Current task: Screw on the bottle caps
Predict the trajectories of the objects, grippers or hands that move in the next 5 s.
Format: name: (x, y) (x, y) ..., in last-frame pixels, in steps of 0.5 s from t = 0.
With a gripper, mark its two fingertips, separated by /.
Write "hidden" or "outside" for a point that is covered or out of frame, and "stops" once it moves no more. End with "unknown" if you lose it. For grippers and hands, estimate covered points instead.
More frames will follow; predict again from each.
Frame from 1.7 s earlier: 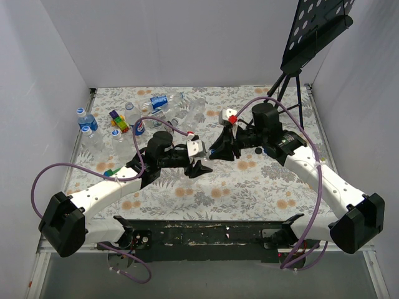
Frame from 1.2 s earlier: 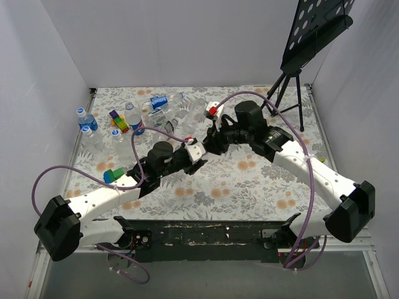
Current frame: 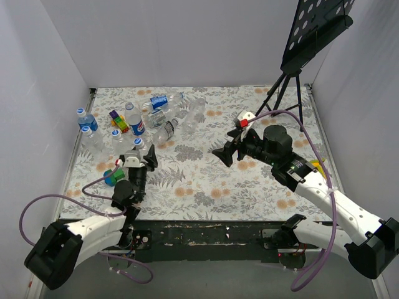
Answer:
robot's left gripper: (140, 144)/(152, 144) (138, 144)/(150, 144) (136, 142)/(148, 142) (138, 144)/(150, 143) (137, 145)/(153, 145) (135, 145)/(155, 145) (132, 146)/(155, 144) (130, 142)/(153, 140) (128, 134)/(152, 132) (112, 109)/(138, 104) (90, 132)/(114, 128)
robot's right gripper: (213, 150)/(227, 133) (213, 150)/(226, 132) (213, 152)/(225, 133) (213, 152)/(225, 133) (213, 153)/(225, 134) (213, 153)/(225, 134) (213, 153)/(225, 134) (214, 153)/(225, 134) (214, 153)/(226, 133) (213, 146)/(229, 133) (200, 141)/(216, 141)

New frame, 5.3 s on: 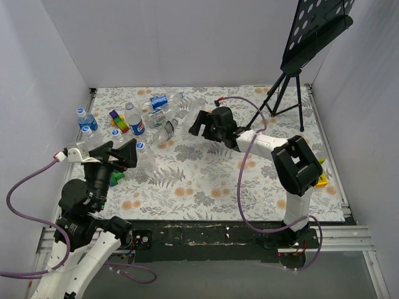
clear plastic bottle: (194, 115) (194, 116) (201, 124) (206, 137) (207, 144) (207, 147) (208, 148) (203, 150) (188, 157) stops
robot's left gripper: (112, 141)/(135, 138) (120, 141)/(141, 138) (136, 141)/(156, 139) (170, 139)/(185, 137) (193, 137)/(211, 136) (200, 135)/(217, 133) (203, 134)/(216, 132) (189, 126)/(199, 126) (192, 145)/(199, 152) (194, 146)/(200, 155) (194, 148)/(199, 159)
robot's right gripper: (191, 130)/(206, 134) (187, 113)/(202, 120) (202, 128)/(208, 131) (208, 147)/(213, 146) (205, 155)/(209, 151) (207, 156)/(212, 152) (207, 156)/(214, 151) (212, 151)/(228, 145) (256, 146)/(273, 149) (271, 151)/(280, 154) (272, 148)/(281, 150)

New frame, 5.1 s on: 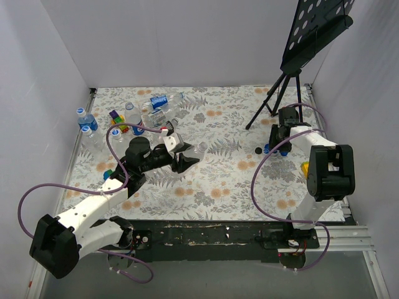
blue and white bottle cap: (274, 151) hidden hidden (223, 151) (217, 154) (210, 157) (208, 159) (207, 162) (205, 162) (206, 152) hidden
robot's left gripper: (194, 148)/(199, 159) (195, 149)/(199, 159) (195, 151)/(199, 162) (195, 154)/(198, 165) (194, 156)/(197, 167) (195, 158)/(198, 170) (195, 158)/(198, 170) (196, 161)/(198, 173) (197, 162)/(199, 173) (196, 153)/(201, 164) (195, 152)/(201, 163)
robot's right gripper: (272, 149)/(280, 151) (272, 152)/(279, 153) (268, 145)/(275, 146) (222, 154)/(226, 149) (207, 162)/(209, 155) (207, 161)/(209, 154) (205, 164)/(207, 157) (205, 167)/(206, 159) (205, 166)/(206, 159) (204, 156)/(207, 150) (203, 155)/(208, 151)

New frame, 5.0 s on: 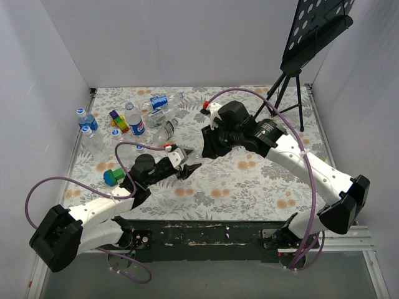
clear plastic bottle: (189, 161) (193, 161) (198, 163) (198, 166) (198, 166) (195, 165) (194, 167) stops
blue and white bottle cap: hidden hidden (210, 143) (211, 147) (212, 148) (209, 148) (207, 149) hidden hidden hidden (203, 149)
robot's left gripper: (195, 152)/(201, 163) (199, 146)/(205, 155) (202, 150)/(207, 159) (204, 154)/(208, 164) (205, 155)/(208, 165) (202, 154)/(206, 165) (200, 155)/(204, 166) (201, 156)/(205, 165) (198, 155)/(203, 164) (193, 154)/(200, 162) (197, 155)/(203, 165)
robot's right gripper: (203, 154)/(209, 151) (205, 141)/(219, 130) (213, 151)/(216, 135) (210, 154)/(210, 138) (210, 153)/(210, 145) (208, 153)/(209, 146) (205, 154)/(207, 148) (205, 153)/(206, 146) (202, 152)/(204, 146) (199, 150)/(204, 146) (203, 151)/(207, 146)

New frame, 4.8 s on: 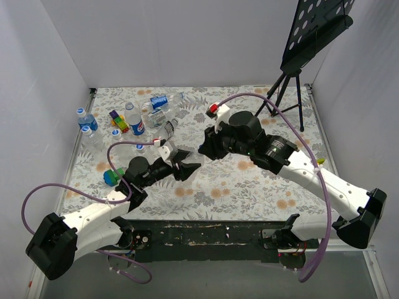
blue and white bottle cap: (201, 148) (206, 151) (203, 150) hidden (211, 147) (213, 153) hidden hidden hidden hidden (216, 169)
robot's left gripper: (194, 154)/(200, 163) (201, 157)/(205, 167) (196, 155)/(202, 164) (191, 147)/(198, 156) (204, 153)/(208, 164) (206, 157)/(208, 168) (205, 156)/(208, 167) (198, 157)/(205, 167) (204, 156)/(207, 167) (207, 169)/(208, 181) (208, 170)/(208, 182)
robot's right gripper: (199, 150)/(204, 146) (205, 155)/(208, 149) (201, 153)/(204, 148) (199, 148)/(209, 142) (216, 156)/(219, 137) (214, 162)/(212, 148) (211, 157)/(211, 150) (209, 159)/(214, 156) (220, 160)/(226, 145) (221, 178)/(219, 161) (218, 180)/(215, 167)

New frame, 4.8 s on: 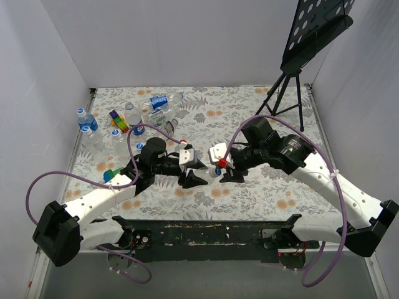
clear plastic bottle: (197, 173) (194, 169) (194, 167) (195, 166) (196, 166) (195, 167) (195, 168) (191, 156) (194, 165) (196, 171) (196, 168)
blue and white bottle cap: (217, 171) (214, 164) hidden (214, 161) hidden hidden hidden (208, 148) (211, 160) (213, 167) (213, 161)
robot's left gripper: (208, 170)/(208, 182) (205, 166)/(207, 178) (198, 159)/(204, 170) (203, 153)/(207, 165) (207, 166)/(208, 178) (207, 168)/(208, 180) (199, 157)/(205, 168) (198, 148)/(203, 159) (206, 166)/(207, 178) (207, 168)/(207, 181) (202, 159)/(205, 171)
robot's right gripper: (219, 181)/(215, 165) (215, 173)/(215, 167) (208, 164)/(212, 162) (213, 166)/(219, 151) (217, 175)/(215, 157) (213, 171)/(212, 169) (209, 163)/(213, 160) (211, 155)/(219, 143) (214, 171)/(213, 153) (212, 173)/(211, 166) (208, 165)/(210, 158)

